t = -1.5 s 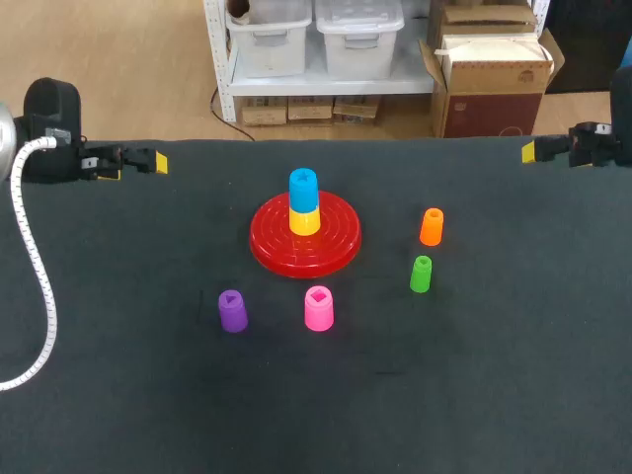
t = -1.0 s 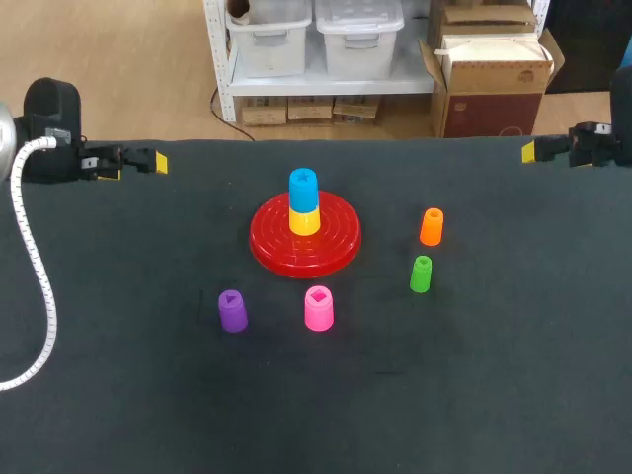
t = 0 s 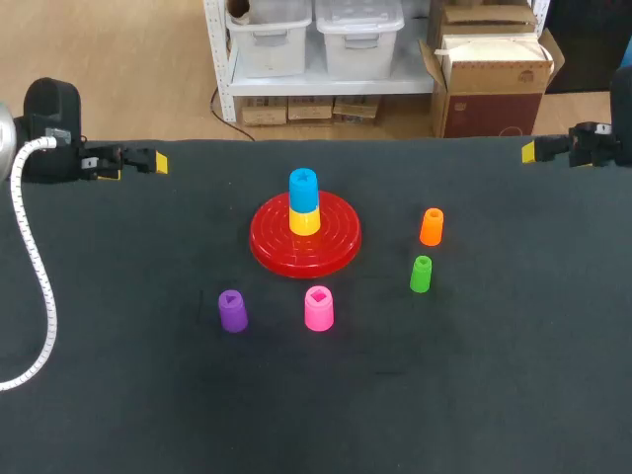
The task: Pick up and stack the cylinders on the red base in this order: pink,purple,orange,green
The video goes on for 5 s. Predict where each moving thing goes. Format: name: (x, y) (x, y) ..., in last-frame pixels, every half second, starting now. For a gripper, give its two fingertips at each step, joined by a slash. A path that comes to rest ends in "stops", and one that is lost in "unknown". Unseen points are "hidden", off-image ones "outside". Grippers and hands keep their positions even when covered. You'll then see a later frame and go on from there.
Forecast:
robot's left gripper: (114, 164)/(159, 159) (114, 164)/(159, 159) (114, 164)/(159, 159) (124, 149)/(165, 155) (94, 166)/(110, 197) (92, 188)/(82, 240) (114, 167)/(84, 225) (118, 168)/(87, 218) (130, 158)/(104, 210) stops
robot's right gripper: (530, 146)/(575, 149) (530, 146)/(575, 149) (530, 146)/(575, 149) (530, 146)/(575, 149) (530, 146)/(575, 149) (530, 146)/(575, 149) (530, 146)/(575, 149) (530, 146)/(575, 149) (530, 146)/(575, 149) (530, 146)/(575, 149) (426, 162)/(468, 145)

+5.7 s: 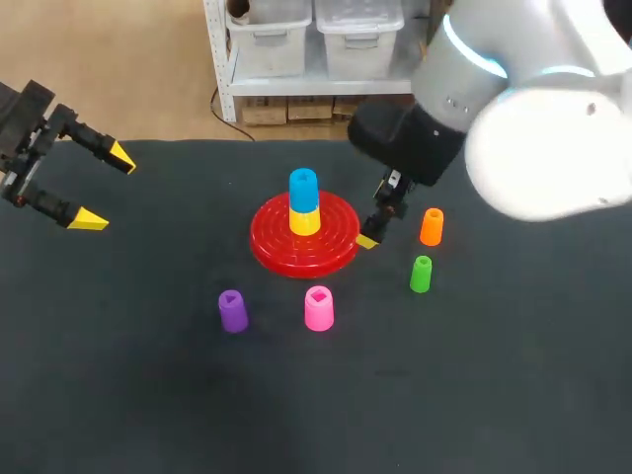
pink cylinder: (319, 308) (319, 308) (319, 308) (319, 308) (319, 308) (319, 308) (318, 306) (316, 305) (330, 210) (320, 168) (309, 165)
robot's right gripper: (365, 234)/(382, 191) (366, 237)/(367, 190) (329, 290)/(322, 241) (323, 310)/(315, 263) (322, 316)/(319, 269) (319, 306)/(319, 272) (319, 304)/(320, 277) (317, 299)/(318, 281) (325, 196)/(327, 176) (322, 144)/(319, 126) (308, 145)/(305, 130)

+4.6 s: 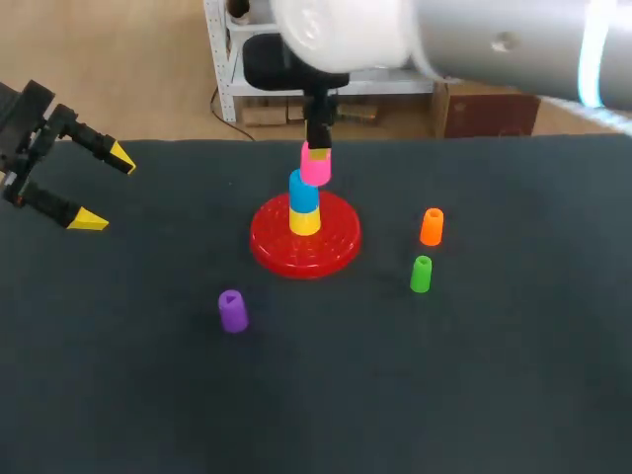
pink cylinder: (316, 163) (307, 165) (305, 167) (303, 168) (302, 169) (302, 168) (302, 168) hidden hidden hidden hidden
robot's right gripper: (317, 146)/(314, 129) (306, 146)/(303, 132) (301, 152)/(299, 138) (304, 149)/(302, 135) (296, 153)/(294, 138) (263, 161)/(250, 120) (241, 245)/(214, 213) (239, 285)/(215, 249) (251, 284)/(226, 247) (243, 306)/(220, 264) (239, 313)/(221, 277)

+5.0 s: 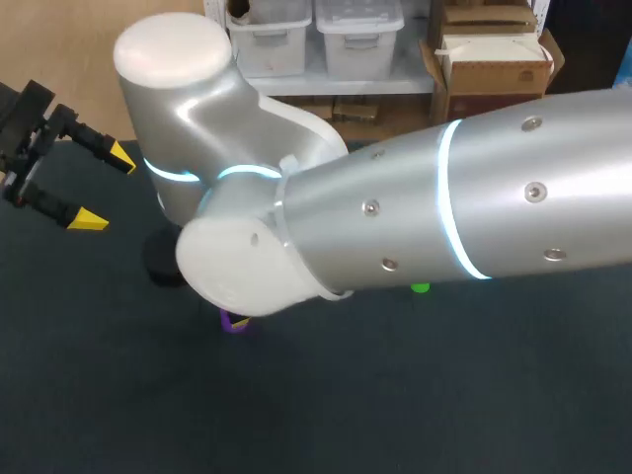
purple cylinder: (232, 311) hidden (276, 170) (291, 153) (301, 141) stops
robot's right gripper: (239, 313)/(221, 277) (234, 293)/(226, 276) (259, 194)/(249, 175) (297, 132)/(286, 116) (299, 125)/(288, 112) (300, 124)/(291, 112) (301, 130)/(291, 117) (311, 112)/(289, 74) (427, 173)/(410, 145) (487, 203)/(468, 173) (485, 201)/(459, 163)

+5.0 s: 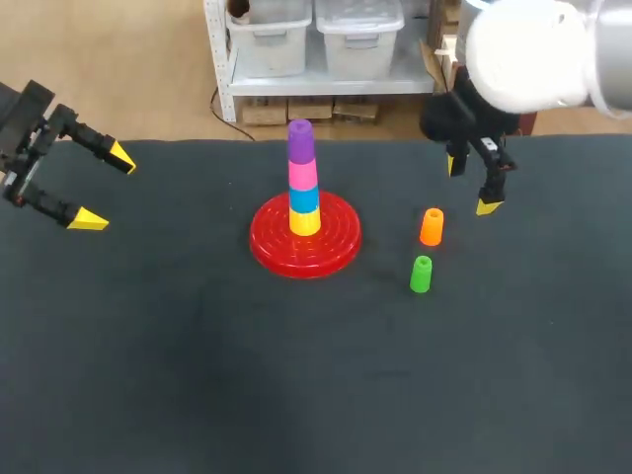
orange cylinder: (432, 227) (432, 227) (432, 227) (432, 227) (432, 227) (397, 159) (352, 91) (306, 94) (305, 103) (299, 111) (298, 115)
robot's right gripper: (485, 201)/(459, 163) (482, 198)/(457, 153) (462, 218)/(438, 171) (447, 211)/(426, 181) (440, 213)/(427, 197) (431, 154)/(422, 142) (352, 66)/(335, 56) (316, 71)/(295, 66) (308, 80)/(288, 79) (303, 86)/(283, 85) (303, 95)/(283, 95)

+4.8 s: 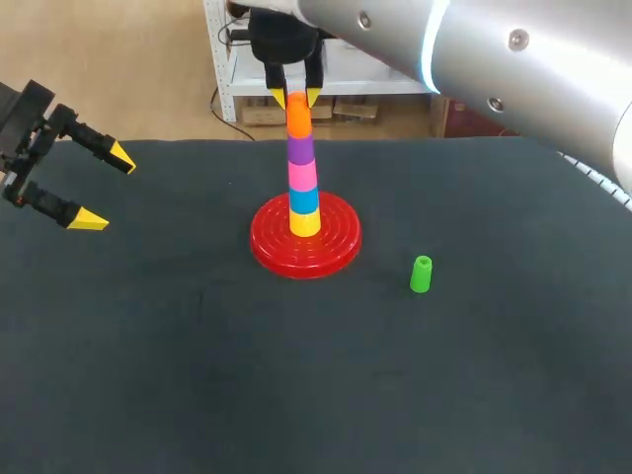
green cylinder: (421, 275) (421, 275) (421, 275) (421, 275) (421, 275) (421, 275) (421, 275) (421, 275) (421, 275) (418, 258) (425, 172)
robot's right gripper: (303, 91)/(283, 92) (307, 75)/(272, 71) (374, 91)/(314, 71) (439, 192)/(398, 168) (451, 244)/(420, 209) (447, 242)/(417, 199) (440, 252)/(410, 204) (441, 266)/(406, 221) (433, 259)/(411, 238) (425, 244)/(413, 234) (437, 158)/(424, 146)

